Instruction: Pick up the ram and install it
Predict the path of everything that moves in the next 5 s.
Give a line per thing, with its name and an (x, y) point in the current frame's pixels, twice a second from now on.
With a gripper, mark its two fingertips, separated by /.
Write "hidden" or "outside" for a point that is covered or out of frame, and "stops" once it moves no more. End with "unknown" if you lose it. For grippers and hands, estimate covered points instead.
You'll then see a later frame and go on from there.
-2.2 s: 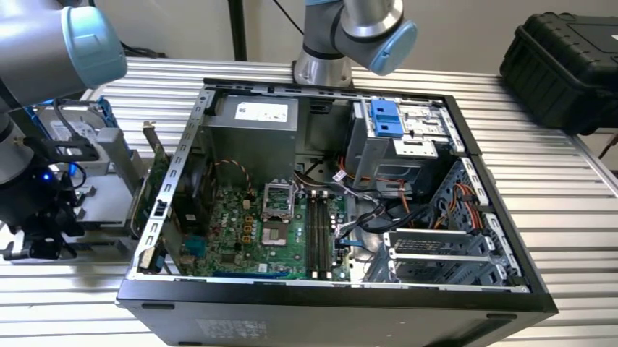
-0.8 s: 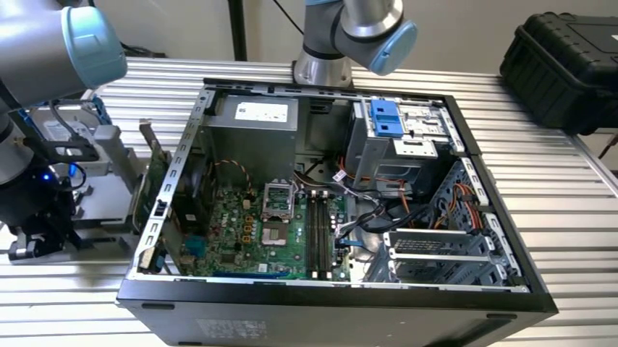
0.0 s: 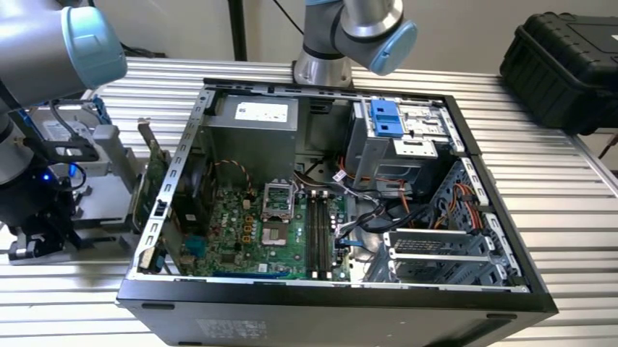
RAM stick: (64, 246) (62, 244) (60, 243) (58, 241) (56, 239) (53, 235) (50, 231) (47, 228) (45, 225) (42, 223) (40, 220)
gripper: (68, 249)/(68, 249) (68, 249)/(68, 249) (68, 249)/(68, 249) (66, 247)/(66, 247) (63, 244)/(63, 244) (59, 240)/(59, 240) (54, 237)/(54, 237) (51, 234)/(51, 234) (50, 232)/(50, 232) (48, 231)/(48, 231) (44, 226)/(44, 226)

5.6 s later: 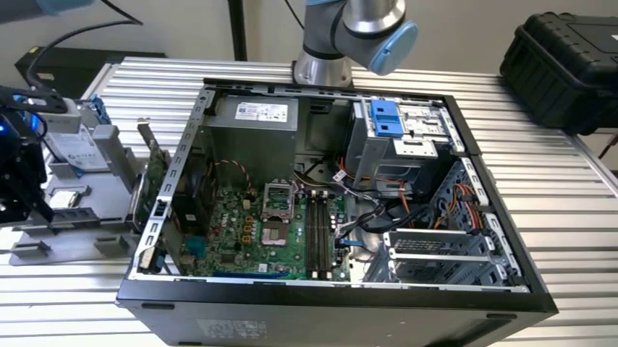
RAM stick: (38, 217) (34, 213) (30, 208) (25, 203) (20, 198) (14, 192) (11, 188) hidden hidden hidden hidden
gripper: (39, 221)/(39, 221) (35, 217)/(35, 217) (31, 213)/(31, 213) (26, 207)/(26, 207) (21, 202)/(21, 202) (15, 196)/(15, 196) (8, 189)/(8, 189) (1, 182)/(1, 182) outside outside outside

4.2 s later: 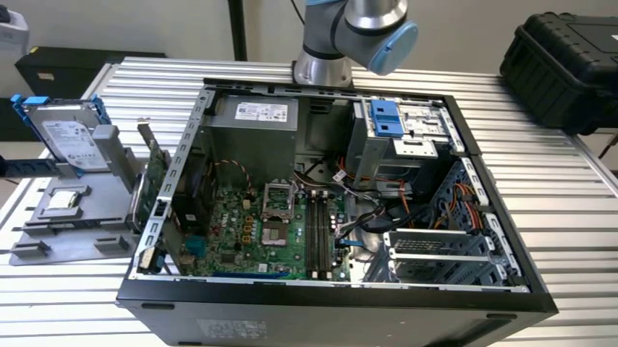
RAM stick: hidden hidden hidden hidden hidden hidden hidden hidden (10, 148) (19, 148) (28, 148)
gripper: outside outside outside outside outside outside outside outside (8, 152)/(8, 152) (18, 152)/(18, 152) (28, 152)/(28, 152)

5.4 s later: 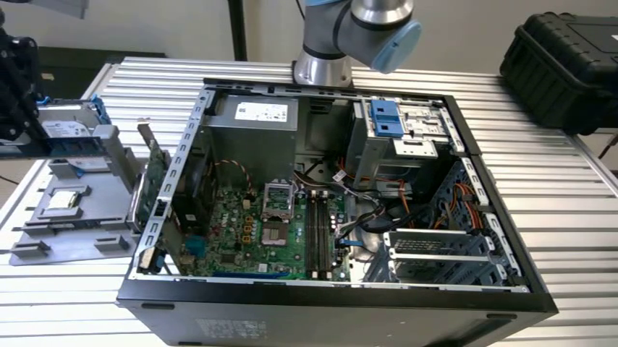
RAM stick: (35, 148) (44, 149) (52, 149) (62, 149) (70, 149) (77, 149) (85, 149) (93, 150) (101, 150) (110, 150) (118, 150)
gripper: (36, 152)/(36, 152) (45, 152)/(45, 152) (54, 153)/(54, 153) (63, 153)/(63, 153) (71, 153)/(71, 153) (80, 153)/(80, 153) (88, 153)/(88, 153) (97, 153)/(97, 153) (105, 153)/(105, 153) (113, 153)/(113, 153) (122, 153)/(122, 153)

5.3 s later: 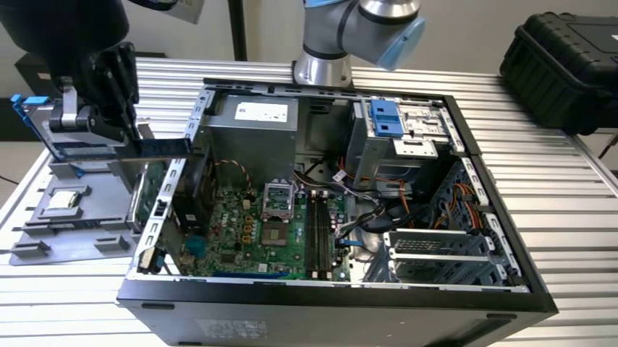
RAM stick: (124, 150) (133, 150) (142, 150) (151, 150) (160, 150) (168, 151) (175, 151) (183, 151) (190, 151) (200, 151) (212, 151)
gripper: (128, 153)/(128, 153) (138, 154)/(138, 154) (148, 154)/(148, 154) (156, 154)/(156, 154) (165, 154)/(165, 154) (172, 154)/(172, 154) (178, 154)/(178, 154) (183, 154)/(183, 154) (192, 154)/(192, 154) (204, 154)/(204, 154) (216, 155)/(216, 155)

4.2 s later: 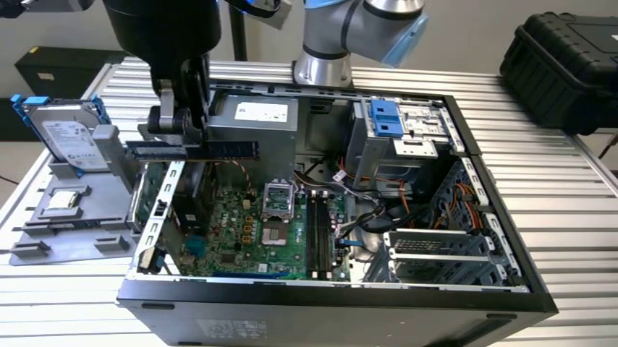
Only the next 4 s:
RAM stick: (193, 151) (205, 151) (217, 151) (229, 151) (240, 151) (252, 151) (263, 151) (275, 151) (288, 151)
gripper: (197, 154)/(197, 154) (209, 154)/(209, 154) (221, 155)/(221, 155) (232, 155)/(232, 155) (244, 155)/(244, 155) (255, 155)/(255, 155) (266, 155)/(266, 155) (279, 155)/(279, 155) (292, 156)/(292, 156)

